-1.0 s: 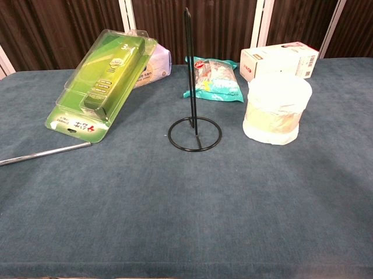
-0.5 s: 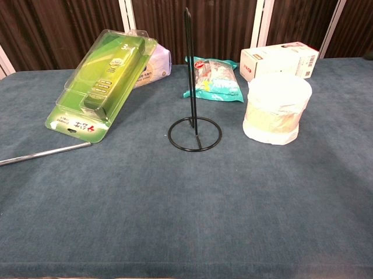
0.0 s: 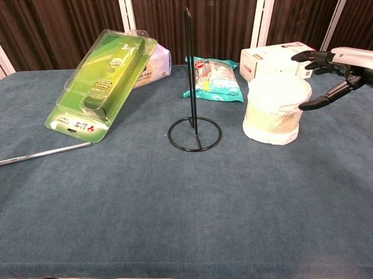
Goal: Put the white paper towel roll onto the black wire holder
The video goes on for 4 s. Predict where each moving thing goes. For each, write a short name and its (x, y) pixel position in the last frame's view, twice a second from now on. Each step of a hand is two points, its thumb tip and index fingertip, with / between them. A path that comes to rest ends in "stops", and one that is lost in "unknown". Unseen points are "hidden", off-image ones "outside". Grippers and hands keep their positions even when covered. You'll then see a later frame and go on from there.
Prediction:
white paper towel roll: (276, 108) (276, 108) (283, 67) hidden (189, 1) (187, 9) (191, 22) (194, 78) (193, 112)
five-fingered robot hand: (300, 107)/(292, 58) (277, 115)/(272, 71) (287, 65)/(289, 28) outside outside outside (189, 2)/(195, 0) (207, 8)/(209, 0) (300, 55)/(311, 26)

